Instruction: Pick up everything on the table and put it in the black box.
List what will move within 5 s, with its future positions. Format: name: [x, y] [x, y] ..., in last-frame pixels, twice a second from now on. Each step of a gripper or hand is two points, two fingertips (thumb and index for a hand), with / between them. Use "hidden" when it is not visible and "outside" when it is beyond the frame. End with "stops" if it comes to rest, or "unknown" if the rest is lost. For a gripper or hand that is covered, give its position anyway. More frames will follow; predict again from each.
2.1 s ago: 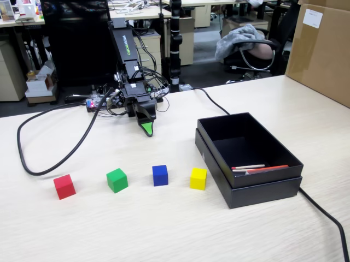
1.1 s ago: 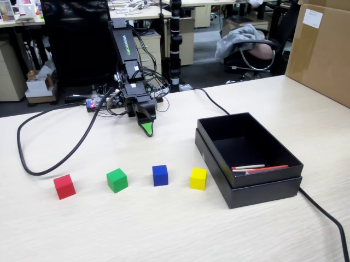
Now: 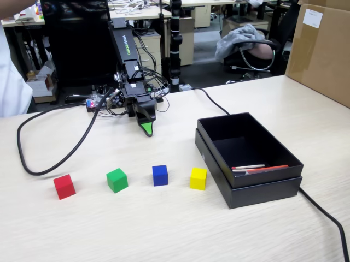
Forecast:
red cube: [65, 187] [65, 187] [65, 187] [65, 187] [65, 187] [66, 185] [68, 181] [136, 131] [201, 108] [220, 134] [222, 144]
robot gripper: [150, 136]/[152, 121] [136, 124]/[136, 119] [110, 122]/[105, 124] [72, 141]/[56, 148] [66, 166]/[49, 181] [66, 177]/[52, 194] [69, 179]/[61, 194] [134, 133]/[136, 141] [195, 112]/[207, 116] [215, 136]/[228, 140] [214, 131]/[229, 134]

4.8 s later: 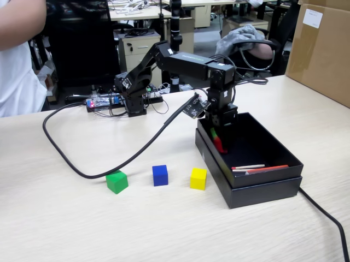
green cube: [117, 182] [118, 181] [118, 181] [118, 181] [119, 178] [124, 163] [180, 117] [228, 137] [225, 154] stops
robot gripper: [217, 143]/[229, 148] [211, 113]/[229, 114] [152, 123]/[157, 126] [123, 159]/[121, 171] [120, 173]/[116, 191] [124, 162]/[122, 175] [174, 122]/[182, 127] [222, 139]/[235, 142] [220, 150]/[230, 157] [212, 118]/[231, 115] [178, 139]/[188, 143]

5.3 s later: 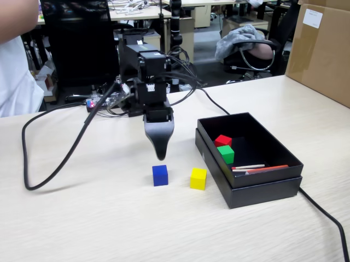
blue cube: [160, 175] [160, 175] [170, 157] [190, 117] [204, 124] [219, 130] [228, 134] stops
yellow cube: [199, 179] [199, 179] [199, 179] [199, 179] [199, 179] [199, 179] [199, 179] [199, 179] [198, 177] [198, 174] [197, 170]
robot gripper: [157, 151]/[161, 160] [156, 170]/[157, 185] [164, 157]/[166, 169] [180, 122]/[188, 127] [196, 126]/[207, 131] [211, 130]/[226, 135] [216, 127]/[233, 130] [201, 133]/[214, 138] [189, 155]/[197, 166] [190, 161]/[196, 174] [191, 168]/[195, 182]

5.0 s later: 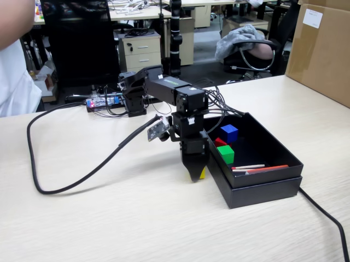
yellow cube: [197, 170] [212, 123] [224, 125] [224, 138] [224, 141] stops
robot gripper: [191, 168]/[195, 182] [205, 126]/[213, 132] [216, 129]/[227, 135] [214, 125]/[226, 127] [208, 102]/[222, 95] [183, 106]/[194, 95] [145, 128]/[148, 115] [143, 136]/[146, 121] stops
hand on the left: outside outside outside outside outside outside outside outside outside [235, 28]/[232, 32] [203, 27]/[199, 29]

